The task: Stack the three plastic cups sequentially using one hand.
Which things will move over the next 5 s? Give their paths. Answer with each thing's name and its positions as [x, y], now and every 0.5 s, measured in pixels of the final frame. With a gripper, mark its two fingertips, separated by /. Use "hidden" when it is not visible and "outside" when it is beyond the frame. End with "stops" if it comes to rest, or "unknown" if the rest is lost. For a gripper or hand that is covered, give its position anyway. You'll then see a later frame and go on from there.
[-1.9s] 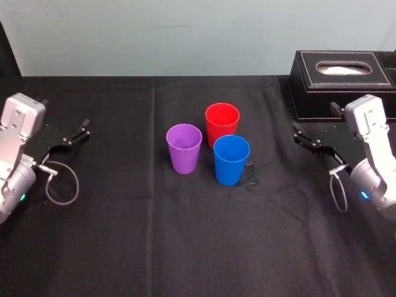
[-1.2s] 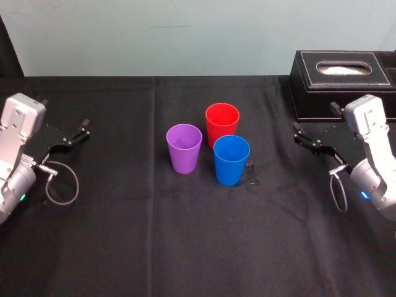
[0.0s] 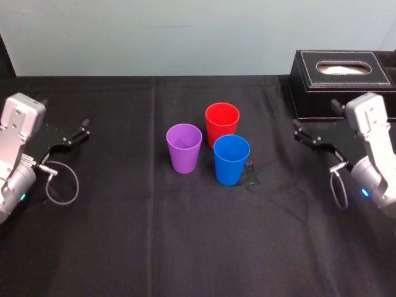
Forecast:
blue plastic cup: [231, 159] [231, 159] [231, 159] [231, 159] [231, 159] [231, 159] [230, 159] [229, 158] [229, 158] [228, 158] [235, 139]
robot's right gripper: [296, 119]/[331, 101] [299, 124]/[334, 106] [275, 173]/[305, 150] [244, 177]/[274, 153] [224, 169]/[253, 147] [211, 159]/[240, 140] [207, 154]/[236, 135] [207, 152]/[236, 133] [206, 153]/[235, 133] [209, 150]/[232, 135] [213, 132]/[237, 116]

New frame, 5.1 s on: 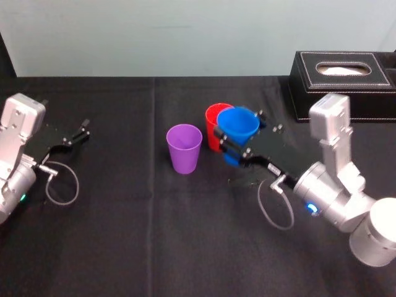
blue plastic cup: [237, 134] [238, 97] [231, 82] [226, 87] [224, 92] [223, 97] [222, 102] [222, 108] [222, 112] [222, 115] [222, 118]
robot's right gripper: [215, 124]/[239, 108] [216, 85]/[241, 70] [210, 69]/[234, 58] [206, 73]/[229, 62] [205, 79]/[227, 68] [205, 85]/[227, 74] [204, 90]/[225, 80] [204, 97]/[226, 86] [204, 100]/[225, 89] stops

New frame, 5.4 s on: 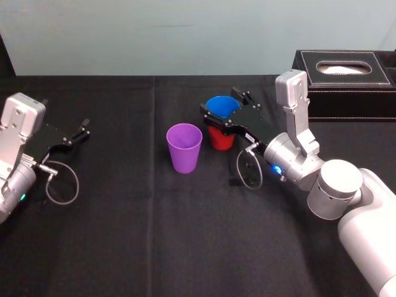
robot's right gripper: [202, 103]/[231, 89] [211, 96]/[241, 81] [221, 115]/[251, 96] [213, 164]/[242, 141] [186, 163]/[215, 141] [172, 152]/[202, 132] [169, 147]/[198, 128] [165, 146]/[195, 126] [162, 145]/[191, 126] [161, 145]/[190, 125] [162, 142]/[192, 123]

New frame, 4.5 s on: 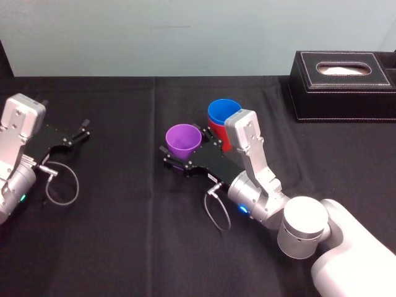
purple plastic cup: [184, 148] [184, 148] [185, 148] [185, 147] [194, 126] [210, 94] [221, 81] [224, 83] [228, 85] [227, 89] [226, 94]
robot's right gripper: [161, 145]/[190, 125] [162, 142]/[192, 123] [163, 140]/[193, 122] [166, 138]/[190, 124] [171, 125]/[195, 111] [191, 75]/[217, 61] [209, 63]/[235, 51] [213, 65]/[238, 53] [210, 72]/[235, 61] [209, 78]/[233, 66] [209, 82]/[233, 71]

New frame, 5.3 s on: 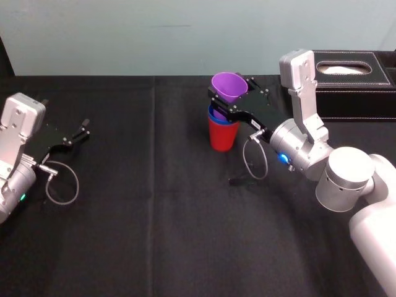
purple plastic cup: [227, 98] [226, 101] [225, 105] [223, 109] [223, 111] [224, 114] stops
robot's right gripper: [210, 86]/[234, 75] [208, 92]/[231, 81] [207, 94]/[231, 83] [205, 99]/[228, 87] [206, 100]/[229, 89] [204, 101]/[232, 87] [202, 100]/[233, 84] [217, 96]/[249, 80] [247, 115]/[280, 100] [270, 125]/[305, 115] [269, 129]/[304, 118]

